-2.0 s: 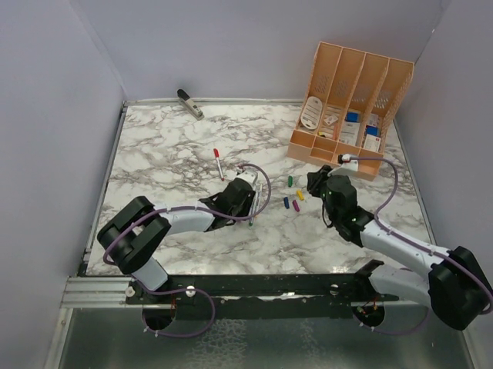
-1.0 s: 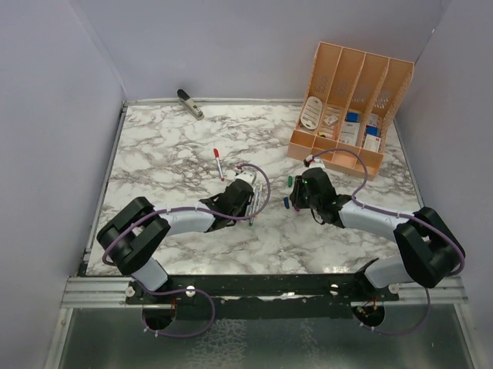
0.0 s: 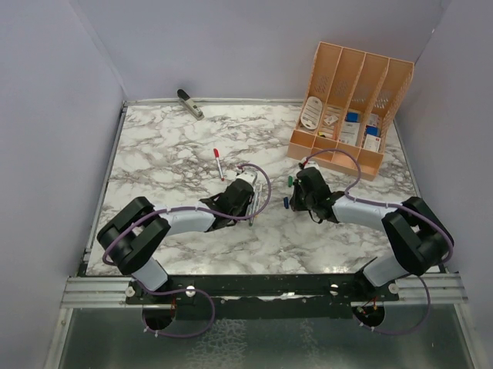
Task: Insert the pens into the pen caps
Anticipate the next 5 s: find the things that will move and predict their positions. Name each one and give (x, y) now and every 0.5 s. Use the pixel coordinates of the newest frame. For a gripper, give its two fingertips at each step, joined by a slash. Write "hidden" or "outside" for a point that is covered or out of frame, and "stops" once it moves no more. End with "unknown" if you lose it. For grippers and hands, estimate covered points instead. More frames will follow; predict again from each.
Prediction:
magenta pen cap: hidden hidden (290, 169) (291, 170) (293, 170) (284, 176) (284, 177) stops
white pen with magenta tip: (250, 201) (250, 200) (250, 199) (261, 202) (269, 209) (274, 209) (276, 209) (277, 206) (279, 203) stops
robot's left gripper: (243, 208)/(244, 208) (240, 206)/(241, 206) (247, 203)/(247, 203) (261, 206)/(262, 206) (269, 211)/(269, 212) (274, 211)/(274, 211) (276, 211)/(277, 211) (276, 209)/(276, 209) stops
robot's right gripper: (292, 202)/(294, 202) (291, 199)/(293, 199) (288, 163)/(290, 163) (291, 166)/(292, 166) (295, 165)/(296, 164) (285, 172)/(286, 171) (286, 172)/(286, 171) (290, 172)/(290, 171) stops

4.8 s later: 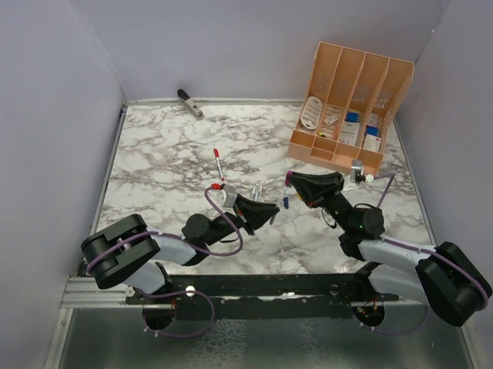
magenta pen cap: (288, 179) (286, 180) (284, 180) (284, 175) (283, 171) (278, 184) (278, 184) (278, 178) (278, 178) (277, 179) (263, 157)
white pen with magenta tip: (280, 201) (280, 199) (279, 198) (281, 193) (283, 189) (282, 202) (283, 201) (283, 195) (282, 194) (279, 194) (266, 174)
robot's left gripper: (278, 206)/(279, 207) (280, 204)/(280, 205) (279, 200)/(279, 200) (283, 191)/(284, 191) (284, 189)/(284, 190) (276, 175)/(276, 175) (262, 181)/(271, 197) (272, 191)/(282, 207) (287, 192)/(290, 197) (285, 194)/(286, 194) (271, 177)/(272, 178)
robot's right gripper: (289, 175)/(289, 174) (287, 176)/(287, 175) (285, 176)/(285, 175) (288, 170)/(289, 168) (284, 168)/(284, 167) (272, 187)/(273, 186) (279, 180)/(279, 178) (277, 173)/(278, 172) (278, 173)/(279, 172) (277, 174)/(278, 173) (275, 177)/(283, 167)

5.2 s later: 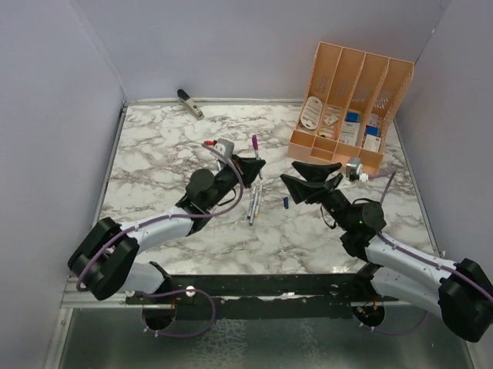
magenta pen cap: (255, 142) (249, 146) (243, 150) stops
white pen with magenta tip: (258, 159) (250, 162) (242, 164) stops
robot's left gripper: (262, 159)/(263, 159) (246, 163)/(247, 163) (238, 162)/(241, 162) (232, 163)/(241, 162) (236, 165)/(244, 166) (245, 187)/(252, 189) (245, 195)/(253, 197) (247, 196)/(255, 199) (250, 199)/(251, 199) (251, 204)/(253, 204) (250, 204)/(254, 205)
robot's right gripper: (283, 174)/(293, 162) (285, 172)/(299, 164) (285, 175)/(298, 166) (285, 175)/(298, 167) (292, 169)/(304, 165) (298, 165)/(310, 166) (299, 173)/(307, 174) (298, 177)/(306, 178) (291, 186)/(297, 187) (285, 193)/(291, 193) (280, 196)/(288, 196)

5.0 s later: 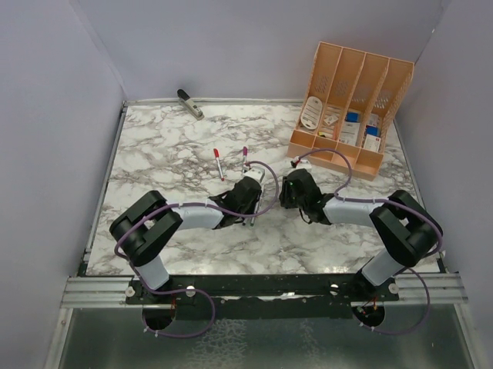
white pen with blue tip: (249, 206) hidden hidden hidden hidden hidden hidden hidden hidden (248, 191) (254, 191)
robot's left gripper: (250, 204)/(254, 205) (245, 208)/(250, 209) (245, 208)/(249, 209) (245, 208)/(249, 209) (245, 208)/(249, 209) (245, 208)/(249, 209) (247, 209)/(247, 209) (244, 209)/(244, 209) (240, 196)/(241, 197) (248, 192)/(248, 192) (253, 192)/(254, 192)
robot's right gripper: (280, 196)/(288, 196) (281, 198)/(288, 198) (281, 199)/(287, 199) (281, 200)/(287, 200) (282, 202)/(288, 202) (283, 204)/(289, 204) (285, 204)/(286, 204) (290, 209)/(291, 209) (285, 187)/(287, 186) (284, 163)/(286, 163) (285, 154)/(286, 153)

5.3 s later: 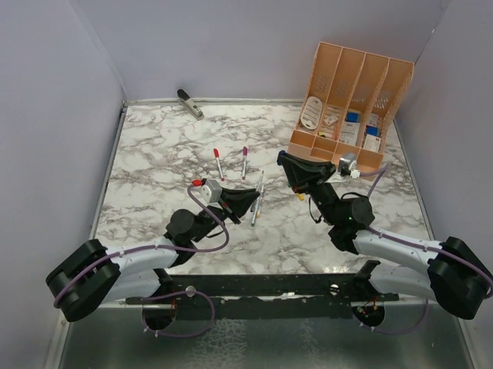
blue pen cap: (280, 158) (275, 162) (275, 164) (275, 165) (275, 166) (273, 167) (269, 170) (266, 171) (264, 171) (263, 171) (247, 204)
white pen with blue tip: (257, 191) (266, 193) (268, 193) (268, 192) (268, 192) (267, 191) (264, 190) (262, 189) (261, 188) (259, 187) (250, 221)
robot's left gripper: (259, 191)/(259, 192) (268, 194)/(268, 194) (268, 193)/(268, 193) (268, 193)/(268, 193) (268, 192)/(268, 193) (267, 191)/(267, 191) (264, 188)/(264, 188) (264, 187)/(264, 187) (262, 186)/(262, 186) (259, 184)/(259, 184) (242, 156)/(242, 156)
robot's right gripper: (281, 155)/(282, 154) (275, 160)/(276, 159) (275, 161)/(276, 159) (275, 162)/(276, 161) (276, 163)/(277, 162) (271, 166)/(272, 165) (268, 169)/(269, 168) (266, 170)/(266, 169) (264, 171)/(264, 170) (262, 171)/(263, 170) (246, 204)/(246, 203)

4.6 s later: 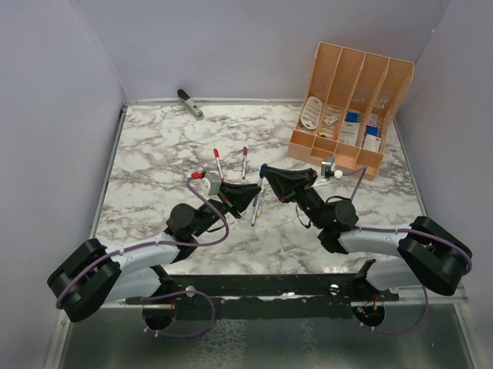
blue pen cap: (263, 171) (245, 210) (249, 184) (256, 167) (253, 167) (242, 159) (228, 150) (227, 145) (228, 144) (238, 150) (242, 151)
white pen with blue tip: (258, 187) (249, 227) (250, 201) (255, 184) (252, 184) (242, 176) (230, 167) (230, 161) (231, 160) (239, 163) (242, 165)
robot's left gripper: (258, 183)/(259, 183) (240, 155)/(240, 155) (233, 162)/(239, 169) (236, 175)/(250, 186) (250, 177)/(259, 185) (256, 174)/(256, 175) (224, 162)/(225, 162) (230, 158)/(230, 158) (233, 156)/(235, 156) (230, 161)/(237, 159) (230, 160)/(237, 158)
robot's right gripper: (262, 171)/(263, 170) (245, 207)/(246, 206) (249, 182)/(250, 181) (255, 165)/(257, 164) (251, 167)/(252, 166) (250, 165)/(258, 162) (268, 158)/(279, 156) (270, 165)/(281, 163) (270, 168)/(280, 166) stops

